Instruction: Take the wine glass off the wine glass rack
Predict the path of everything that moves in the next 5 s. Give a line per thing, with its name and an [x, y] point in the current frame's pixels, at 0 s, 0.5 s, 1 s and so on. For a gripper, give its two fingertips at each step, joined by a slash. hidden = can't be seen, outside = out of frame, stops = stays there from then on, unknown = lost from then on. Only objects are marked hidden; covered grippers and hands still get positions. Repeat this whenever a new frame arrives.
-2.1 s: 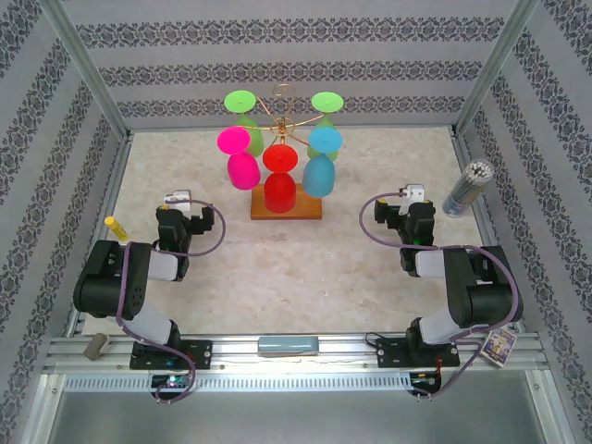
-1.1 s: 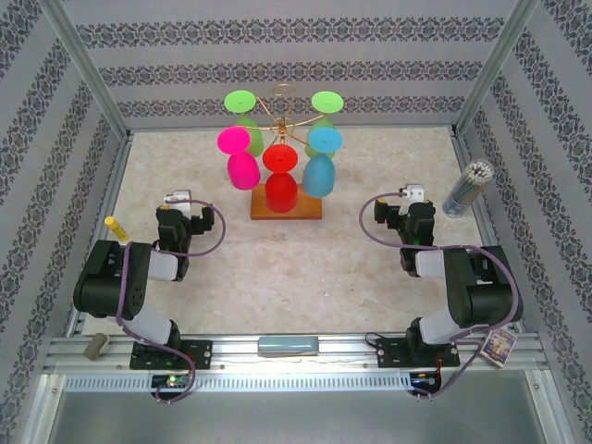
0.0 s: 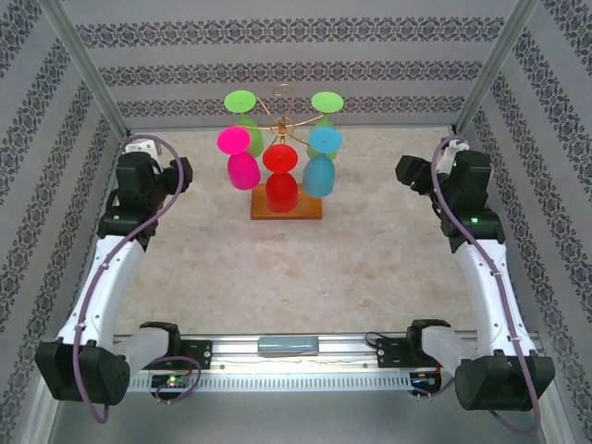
blue wine glass: [321, 164] [321, 164] [321, 164] [321, 164] [321, 164] [321, 163] [322, 157] [323, 150] stops
robot's left gripper: [160, 168]/[182, 163] [172, 175]/[192, 172] [192, 171]/[211, 171] [199, 167]/[218, 168] [201, 167]/[219, 169] [201, 167]/[219, 169] [200, 167]/[218, 169] [210, 167]/[227, 170] stops
robot's right gripper: [404, 161]/[426, 168] [367, 154]/[378, 161] [342, 148]/[350, 155] [337, 142]/[344, 148] [336, 138]/[341, 143] [337, 139]/[340, 142] [338, 138]/[338, 138] [337, 130]/[338, 130] [336, 130]/[336, 130] [336, 131]/[336, 131] [329, 136]/[329, 136]

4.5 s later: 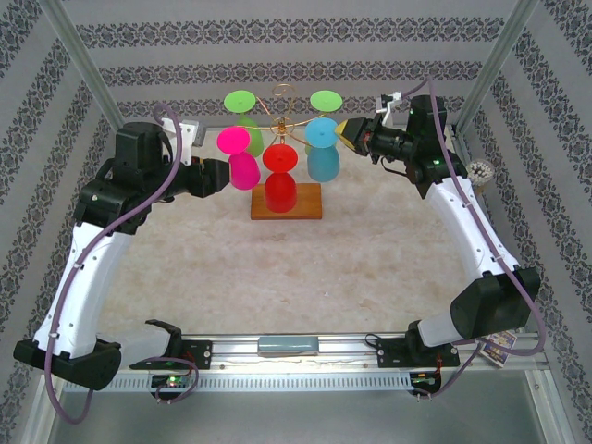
blue wine glass: [323, 151] [318, 150] [314, 149] [315, 144] [330, 138] [343, 149] [347, 181] [328, 231] [321, 257] [318, 255] [321, 249]
robot's left gripper: [212, 165]/[229, 169] [211, 165]/[229, 169] [214, 168]/[231, 172] [231, 183]/[247, 189] [237, 194]/[253, 200] [241, 207]/[257, 213] [244, 226]/[259, 233] [243, 261]/[257, 267] [241, 271]/[258, 275] [249, 274]/[267, 275] [257, 278]/[274, 273]
robot's right gripper: [336, 131]/[336, 131] [329, 136]/[329, 136] [328, 127]/[328, 127] [327, 123]/[327, 123] [347, 117]/[347, 117] [361, 130]/[361, 130] [368, 162]/[368, 162] [336, 228]/[337, 228] [326, 256]/[326, 256] [309, 274]/[309, 274] [304, 278]/[304, 278]

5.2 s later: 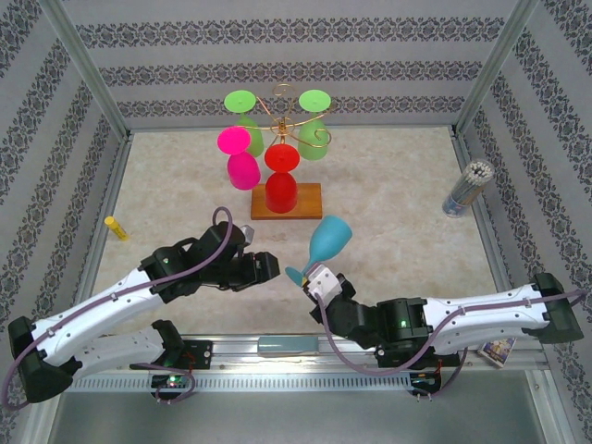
robot's left gripper: [262, 277]/[279, 271] [275, 275]/[289, 266] [286, 270]/[299, 261] [288, 270]/[299, 263] [291, 272]/[300, 265] [296, 268]/[297, 267] stops
robot's right gripper: [305, 278]/[306, 278] [307, 278]/[307, 278] [304, 281]/[305, 281] [301, 279]/[302, 279] [297, 275]/[297, 275] [294, 277]/[295, 277] [289, 279]/[294, 274] [280, 280]/[288, 271] [302, 256]/[313, 247] [322, 247]/[341, 238] [319, 252]/[332, 245]

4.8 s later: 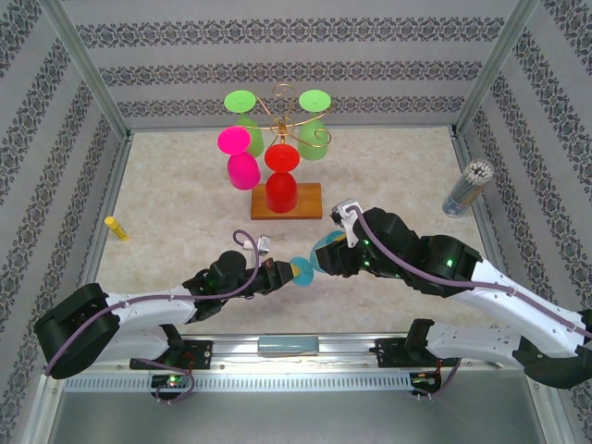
blue wine glass: [325, 255] [323, 255] [322, 255] [322, 253] [326, 248] [334, 240] [340, 237] [341, 239] [338, 243] stops
robot's left gripper: [298, 271]/[299, 271] [298, 270]/[298, 270] [296, 269]/[296, 269] [292, 268]/[294, 266] [284, 269]/[291, 266] [264, 264]/[274, 263] [251, 270]/[263, 271] stops
robot's right gripper: [318, 252]/[334, 244] [319, 254]/[329, 248] [320, 253]/[320, 253] [319, 252]/[319, 252] [324, 249]/[325, 249] [329, 239]/[330, 239] [333, 235]/[334, 235] [332, 237]/[333, 237] [329, 239]/[329, 239] [323, 241]/[330, 238] [318, 238]/[332, 233]

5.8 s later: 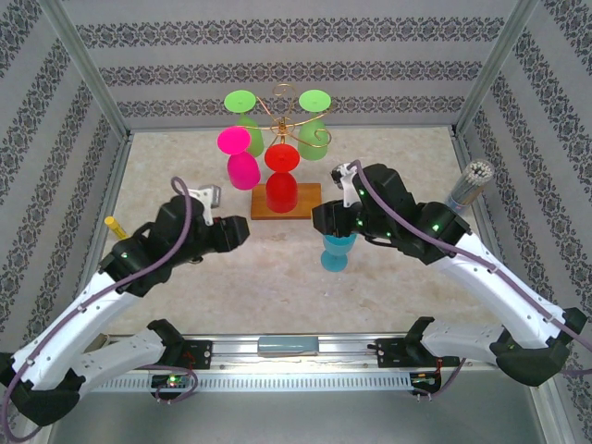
red wine glass: [281, 179] [281, 179] [281, 179] [281, 179] [281, 179] [281, 179] [281, 178] [282, 171] [284, 167] [286, 163] [286, 163]
robot's left gripper: [234, 227]/[248, 226] [235, 199]/[251, 196] [237, 183]/[252, 180] [237, 179]/[251, 175] [236, 178]/[249, 174] stops
robot's right gripper: [314, 214]/[327, 211] [296, 180]/[310, 181] [291, 163]/[304, 167] [293, 155]/[303, 159] [291, 156]/[300, 159] [291, 156]/[299, 159] [292, 157]/[299, 160] [293, 155]/[294, 156] [293, 153]/[293, 153] [293, 145]/[294, 146] [293, 142]/[294, 142]

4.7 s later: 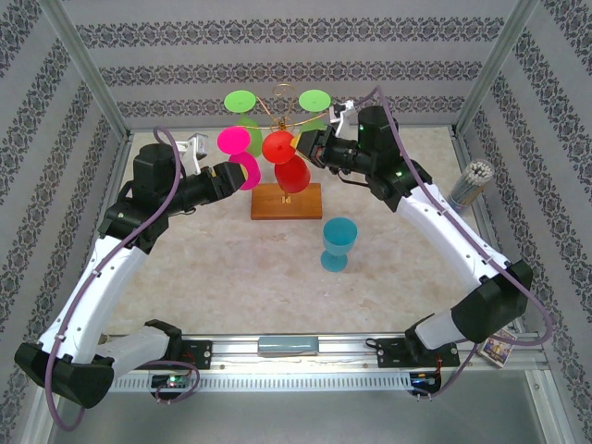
red wine glass: [287, 162] [285, 163] [282, 164] [280, 164] [277, 165] [274, 165] [269, 161] [268, 158] [276, 155] [295, 153] [296, 155]
robot's right gripper: [293, 143]/[293, 143] [291, 143]/[291, 143] [290, 142]/[291, 143] [289, 143]/[290, 143] [284, 146]/[284, 146] [282, 145]/[282, 145] [277, 140]/[278, 140] [282, 134]/[282, 134] [291, 132]/[291, 132] [306, 131]/[306, 132] [306, 136]/[306, 136]

